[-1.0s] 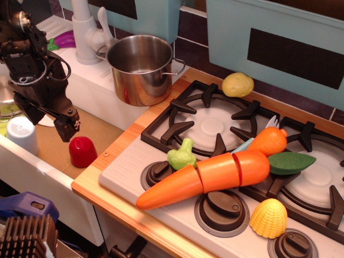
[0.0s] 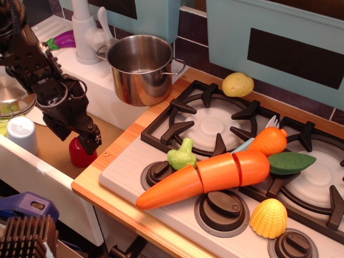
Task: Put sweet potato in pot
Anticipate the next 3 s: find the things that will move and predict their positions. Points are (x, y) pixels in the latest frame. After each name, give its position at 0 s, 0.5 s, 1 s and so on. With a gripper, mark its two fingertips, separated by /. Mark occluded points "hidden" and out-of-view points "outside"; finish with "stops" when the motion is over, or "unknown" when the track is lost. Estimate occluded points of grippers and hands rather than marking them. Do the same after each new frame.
red toy sweet potato: (83, 152) (83, 152) (84, 152) (87, 121) (89, 79) (112, 46) (131, 61)
black robot gripper: (63, 140)/(90, 154) (68, 150)/(93, 161) (70, 153)/(92, 161) (71, 121)/(96, 132) (70, 77)/(100, 94) (96, 40)/(121, 61) (109, 27)/(135, 53)

